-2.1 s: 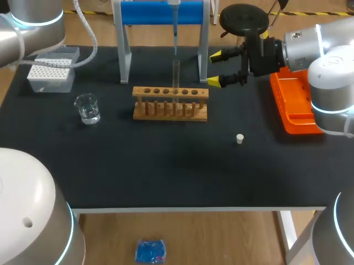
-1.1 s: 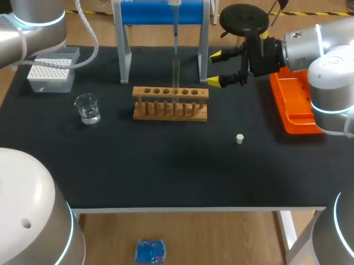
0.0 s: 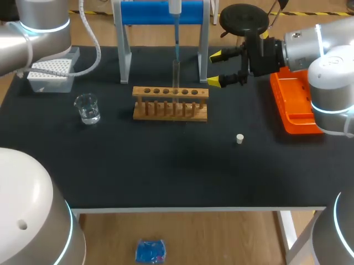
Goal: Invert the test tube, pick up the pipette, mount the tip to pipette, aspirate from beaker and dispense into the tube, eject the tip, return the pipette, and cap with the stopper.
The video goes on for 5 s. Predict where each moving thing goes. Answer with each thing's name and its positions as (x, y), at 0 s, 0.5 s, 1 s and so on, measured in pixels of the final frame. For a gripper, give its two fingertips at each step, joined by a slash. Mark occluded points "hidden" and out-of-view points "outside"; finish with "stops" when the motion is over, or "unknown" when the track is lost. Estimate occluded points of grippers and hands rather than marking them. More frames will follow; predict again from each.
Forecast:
white and blue pipette with blue tip: (176, 17) (176, 18) (171, 19) (172, 18) (173, 19) (174, 19) (174, 20) (174, 21) (174, 21) stops

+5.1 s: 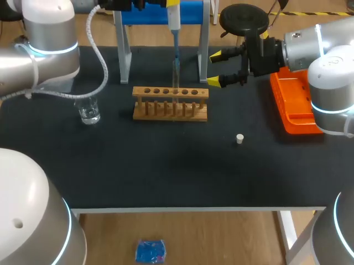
robot's left gripper: outside outside/(181, 1) outside/(180, 2) (178, 1)/(180, 5) (179, 2)/(180, 6) (177, 0)/(179, 5) (179, 2)/(181, 6) stops
robot's right gripper: (206, 81)/(208, 61) (206, 81)/(208, 61) (206, 81)/(208, 61) (206, 81)/(208, 61) (206, 81)/(208, 61) (206, 81)/(208, 61) (206, 81)/(208, 61) (206, 81)/(208, 61) (206, 81)/(208, 61) (206, 81)/(208, 61) (217, 54)/(222, 32)

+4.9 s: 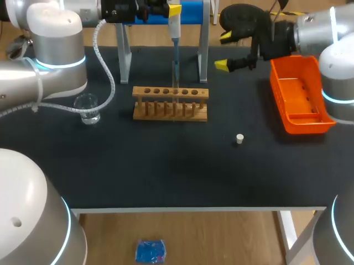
robot's right gripper: (214, 64)/(217, 43) (219, 8)/outside (217, 6)/outside outside outside outside outside outside outside outside outside

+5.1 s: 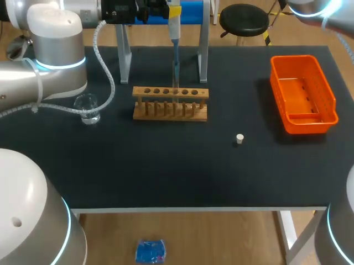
robot's right gripper: outside outside outside outside outside outside (222, 43)/(229, 25) (215, 72)/(223, 54) (207, 80)/(213, 62) stops

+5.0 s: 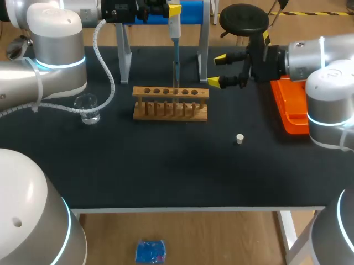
white and blue pipette with blue tip: (175, 29) (175, 29) (176, 29) (176, 28) (177, 26) (177, 24) (177, 22) (178, 19) (169, 19) (144, 39) (166, 72)
robot's left gripper: (179, 3)/(181, 7) (179, 3)/(181, 7) (180, 2)/(182, 6) (180, 0)/(182, 5) outside/(183, 1) outside outside outside outside (150, 21)/(152, 27) (173, 56)/(173, 63)

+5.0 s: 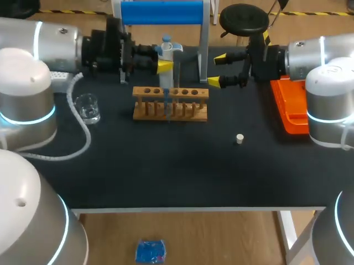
white and blue pipette with blue tip: (166, 72) (175, 76) (176, 80) (177, 83) stops
robot's left gripper: (173, 56)/(173, 63) (180, 58)/(182, 64) (181, 63)/(183, 70) stops
robot's right gripper: (207, 80)/(212, 63) (206, 80)/(212, 63) (206, 80)/(212, 63) (206, 80)/(212, 63) (206, 87)/(208, 66) (210, 100)/(205, 76) (189, 96)/(181, 76) (179, 95)/(173, 74) (173, 96)/(170, 75) (168, 97)/(166, 75) (167, 90)/(165, 78)

